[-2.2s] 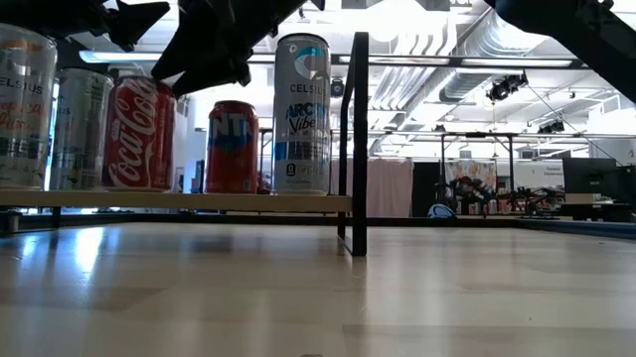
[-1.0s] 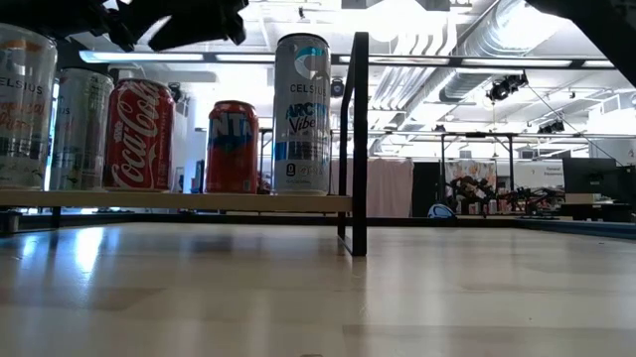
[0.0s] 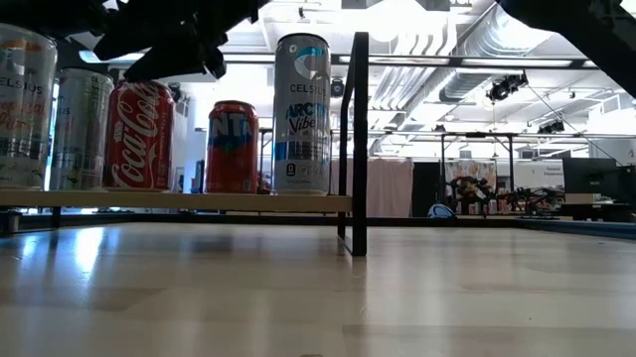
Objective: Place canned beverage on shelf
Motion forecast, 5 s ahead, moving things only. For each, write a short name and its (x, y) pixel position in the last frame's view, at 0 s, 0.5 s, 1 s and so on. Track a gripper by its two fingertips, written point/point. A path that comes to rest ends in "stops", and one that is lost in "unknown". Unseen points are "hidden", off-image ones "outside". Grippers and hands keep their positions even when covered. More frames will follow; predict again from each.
red Coca-Cola can: (140, 135) (144, 139) (147, 141) (150, 143) stops
robot's right gripper: (118, 83)/(139, 99) (133, 94)/(152, 107) (144, 101)/(162, 113) (151, 104)/(168, 115) (147, 101)/(165, 112) (148, 45)/(168, 62) outside/(272, 17) outside outside outside outside

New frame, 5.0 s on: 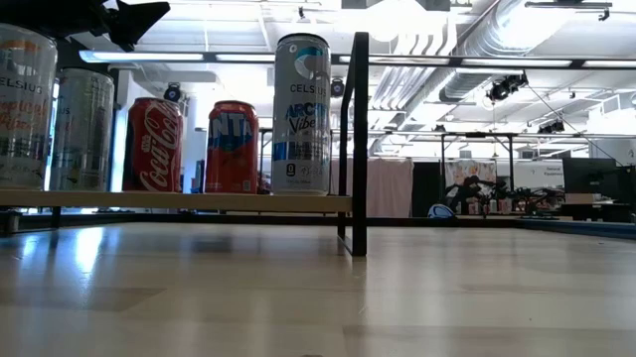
red strawberry Fanta can: hidden hidden hidden hidden hidden hidden hidden hidden hidden (624, 131) (521, 71)
robot's right gripper: outside outside outside outside outside outside outside outside outside outside (492, 57)/(550, 96)

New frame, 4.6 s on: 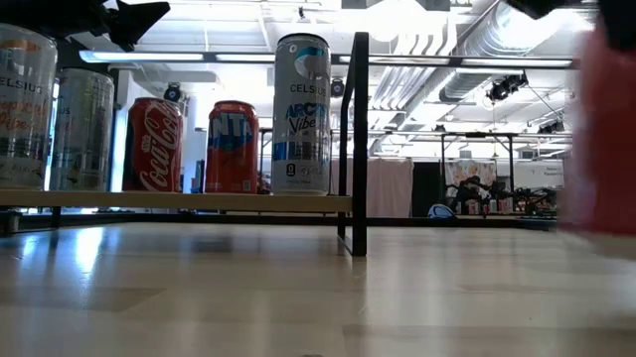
red strawberry Fanta can: (624, 131) (485, 64) (335, 47) (315, 103) (308, 136) (303, 142) (297, 140) (300, 145) (306, 151) stops
robot's right gripper: outside (444, 41)/(507, 86) outside/(389, 64) (293, 70)/(374, 133) (302, 127)/(371, 169) (305, 134)/(375, 174) (277, 128)/(358, 170) (274, 127)/(363, 170) (261, 117)/(376, 173) outside/(417, 82) outside/(557, 21)

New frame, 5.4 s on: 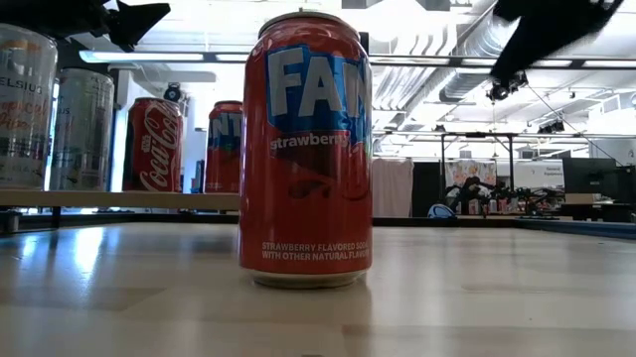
robot's left gripper: (169, 6)/outside (169, 6)/outside (169, 6)/outside (169, 6)/outside (169, 6)/outside (169, 6)/outside (169, 6)/outside (177, 32)/outside outside outside outside
robot's right gripper: (500, 67)/(491, 104) (457, 71)/(431, 108) (470, 97)/(453, 121) (455, 119)/(448, 137) (448, 133)/(456, 149) (448, 133)/(458, 156) stops

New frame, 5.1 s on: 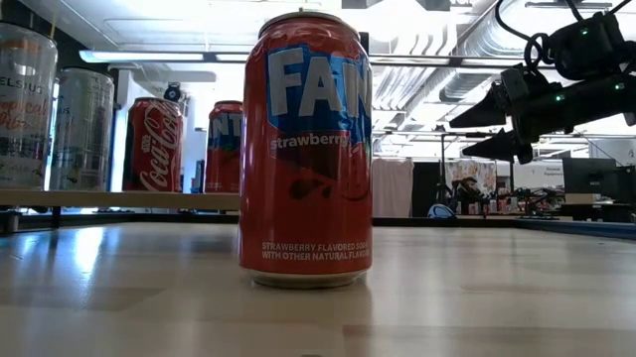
red strawberry Fanta can: (306, 151) (306, 151) (306, 151) (306, 151) (306, 151) (306, 151) (307, 151) (310, 151) (203, 143) (134, 132) (78, 119)
robot's left gripper: outside outside outside outside outside (306, 78)/(293, 14) (333, 118)/(317, 68) (341, 139)/(339, 95) (267, 144)/(224, 95) (160, 116)/(47, 80) (138, 72)/outside
robot's right gripper: (448, 134)/(458, 157) (448, 134)/(458, 157) (449, 135)/(458, 157) (449, 135)/(458, 158) (449, 135)/(458, 158) (450, 140)/(460, 162) (450, 143)/(461, 164) (451, 144)/(462, 166) stops

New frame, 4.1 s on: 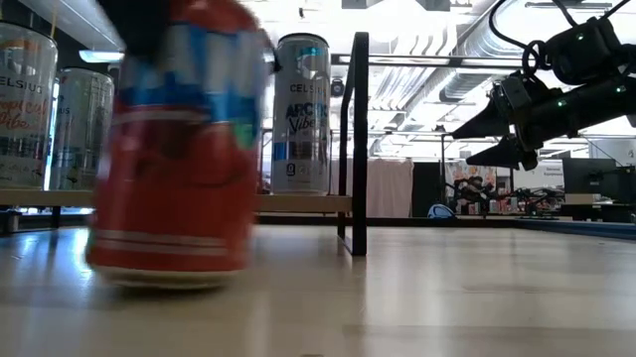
red strawberry Fanta can: (179, 142) (123, 129) (67, 116) (37, 107) (27, 122) (38, 136) (60, 141) (60, 141) (60, 141) (60, 141) (62, 147)
robot's left gripper: (242, 139)/(185, 90) (147, 112)/(15, 83) (125, 53)/outside (117, 55)/outside (113, 46)/outside (112, 91)/outside (183, 111)/outside outside outside outside (166, 86)/(214, 15)

